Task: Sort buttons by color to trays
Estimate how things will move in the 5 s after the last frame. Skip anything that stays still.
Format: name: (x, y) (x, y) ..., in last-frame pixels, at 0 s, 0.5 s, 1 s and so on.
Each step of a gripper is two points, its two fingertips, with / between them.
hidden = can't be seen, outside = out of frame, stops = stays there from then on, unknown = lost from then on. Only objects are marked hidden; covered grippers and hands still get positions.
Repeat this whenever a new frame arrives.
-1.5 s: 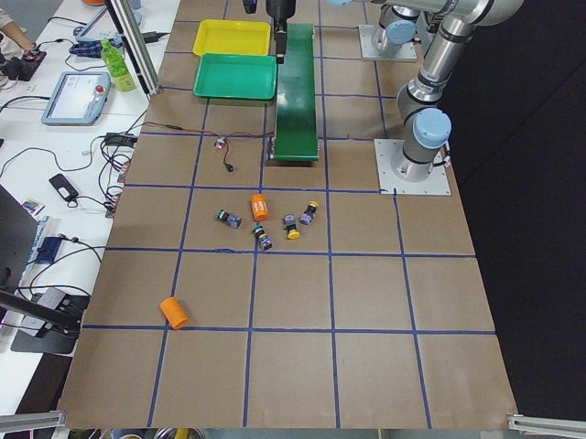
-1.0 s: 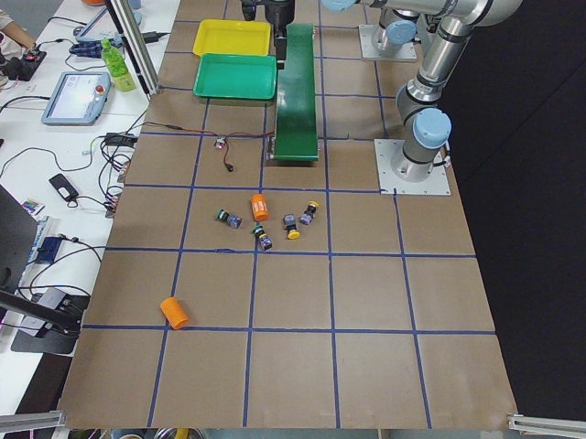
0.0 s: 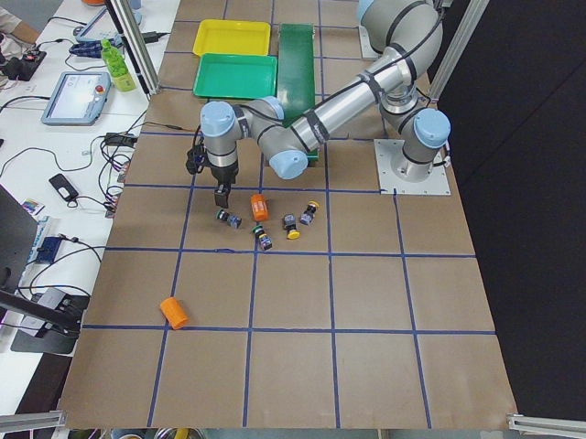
green push button: (229, 219) (229, 219) (229, 219) (233, 213) (251, 183) (270, 153) (287, 126) (287, 124) (287, 122) (287, 117) (287, 114)
robot's left gripper: (226, 206)/(232, 184) (215, 226)/(223, 204) (228, 231)/(235, 209) (239, 225)/(241, 217) (245, 176)/(247, 168) (279, 135)/(280, 127) (294, 131)/(293, 124) (280, 135)/(278, 115) (251, 182)/(257, 159) (249, 206)/(267, 189) (249, 213)/(269, 200)

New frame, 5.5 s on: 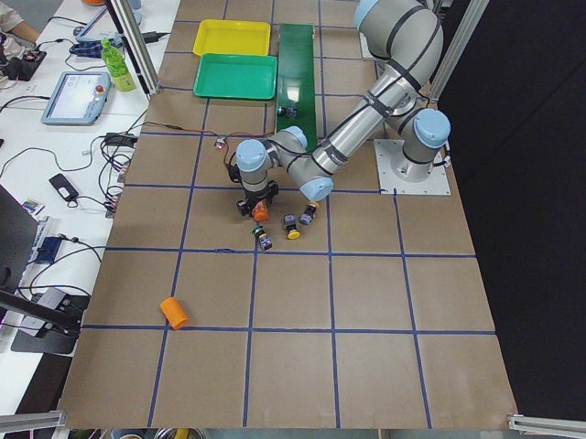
green push button: (287, 112) hidden (287, 104) hidden hidden hidden hidden hidden hidden hidden (288, 79)
orange cylinder with white print: (259, 207) (267, 181) (278, 141) (283, 127) (286, 123) (288, 125) (290, 127) (293, 125) (296, 120) (296, 118) (297, 115)
robot's left gripper: (254, 213)/(268, 202) (266, 190)/(272, 179) (280, 143)/(279, 132) (290, 129)/(288, 119) (286, 127)/(293, 119) (293, 131)/(304, 126) (285, 130)/(301, 126) (274, 125)/(295, 116) (261, 186)/(275, 166) (212, 248)/(225, 224) (178, 305)/(194, 279)

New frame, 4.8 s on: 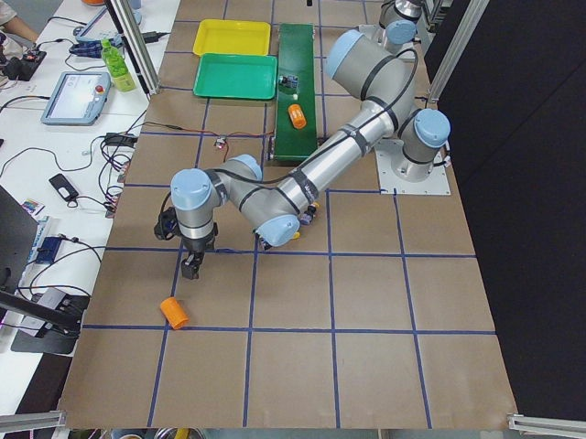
green push button: (288, 80) (288, 78) (288, 76) (288, 73) (288, 71) (288, 68) (288, 66) (288, 63) (288, 61) (288, 58) (288, 55)
orange cylinder with white print: (297, 116) (297, 113) (297, 110) (297, 107) (297, 104) (297, 101) (297, 98) (297, 94) (297, 92) (297, 89) (297, 86)
plain orange cylinder: (174, 313) (174, 313) (174, 313) (174, 313) (174, 313) (174, 313) (175, 313) (176, 310) (182, 295) (187, 280) (207, 237)
robot's left gripper: (191, 282)/(206, 256) (178, 319)/(195, 292) (182, 323)/(198, 297) (187, 325)/(203, 299) (187, 331)/(203, 305) (182, 332)/(201, 307) (172, 322)/(194, 299) (170, 317)/(193, 295) (175, 314)/(189, 301) (181, 298)/(192, 286) (201, 229)/(211, 217)
robot's right gripper: (310, 7)/outside (308, 9)/outside (307, 9)/outside (307, 10)/outside (306, 11)/outside (301, 15)/(304, 5) (296, 20)/(299, 10) (292, 23)/(295, 13) (291, 36)/(294, 26) (291, 49)/(295, 39) (292, 57)/(296, 47)

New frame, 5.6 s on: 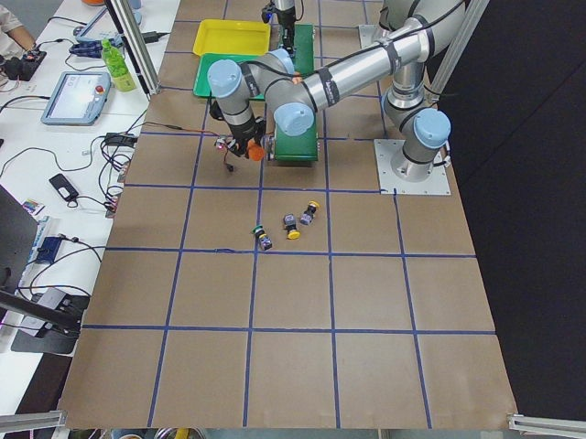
green push button: (287, 52) hidden hidden (242, 78) stops
orange cylinder with white print: (297, 82) (297, 80) hidden hidden hidden hidden hidden (297, 63) (297, 61) (297, 59) hidden
plain orange cylinder: (253, 147) (282, 117) (290, 117) (296, 121) (298, 120) (298, 117) (298, 113) (298, 110) (298, 106) (298, 103) (298, 101)
green push button: (262, 238) (262, 238) (262, 238) (262, 238) (262, 238) (262, 238) (262, 238) (262, 238) (261, 238) (260, 236) (273, 189)
robot's left gripper: (248, 156)/(259, 147) (278, 123)/(290, 117) (286, 118)/(298, 115) (290, 121)/(304, 118) (281, 120)/(303, 115) (258, 166)/(278, 152) (226, 226)/(248, 209) (246, 247)/(266, 229) (254, 247)/(271, 232) (256, 242)/(263, 236) (263, 186)/(270, 180)
robot's right gripper: (291, 55)/(293, 50) (274, 39)/(276, 35) (251, 56)/(253, 51) (252, 61)/(255, 52) (265, 29)/(270, 18) outside (285, 1)/outside stops

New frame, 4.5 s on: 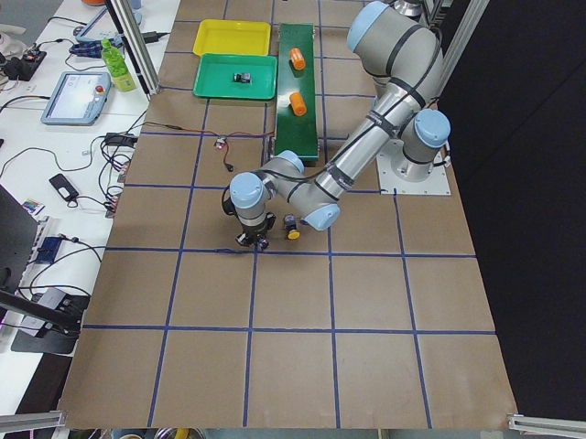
orange cylinder with white print: (297, 59) hidden hidden hidden hidden (297, 46) (297, 44) (297, 42) (298, 40) stops
plain orange cylinder: (298, 103) (298, 101) (298, 98) (298, 95) (298, 92) (298, 90) (298, 87) (298, 84) (298, 81) (298, 78) (298, 75)
green push button: (259, 238) (273, 191) (287, 143) (294, 122) (294, 125) (293, 122) (293, 118) (293, 115) (293, 111) (293, 108) (293, 105)
robot's left gripper: (256, 243)/(263, 237) (262, 188)/(270, 182) (290, 137)/(293, 130) (297, 126)/(297, 119) (293, 130)/(293, 118) (282, 140)/(280, 120) (285, 191)/(284, 168) (289, 220)/(286, 197) (294, 233)/(288, 211) (295, 238)/(289, 216) (293, 239)/(287, 217)

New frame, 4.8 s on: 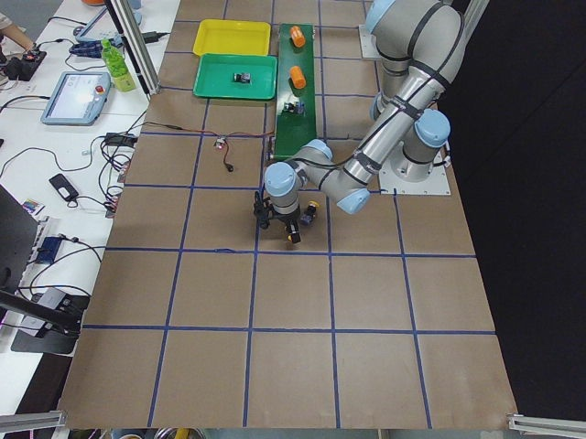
orange cylinder with white print: (298, 37) (298, 34) (298, 32) (298, 29) (298, 25) (298, 23) (298, 21) (293, 19) (288, 17) stops
plain orange cylinder: (298, 77) (298, 74) (298, 71) (298, 68) (298, 64) hidden hidden hidden hidden hidden (298, 48)
green push button: (293, 107) (293, 104) (293, 100) (293, 97) (294, 93) (294, 90) (294, 87) (294, 84) (294, 81) (294, 78) (294, 75)
yellow push button: (291, 229) (291, 229) (291, 229) (290, 227) (289, 222) (287, 175) (285, 128) (289, 120) (294, 120) (294, 117) (294, 114)
robot's left gripper: (294, 239)/(288, 217) (292, 239)/(286, 216) (293, 238)/(287, 215) (294, 238)/(288, 215) (292, 234)/(288, 215) (274, 184)/(274, 165) (287, 131)/(290, 115) (297, 129)/(298, 113) (287, 127)/(289, 109) (288, 168)/(290, 146) (310, 206)/(317, 184)
robot's right gripper: outside outside outside outside outside outside outside outside (299, 2)/outside (301, 6)/outside (300, 10)/outside

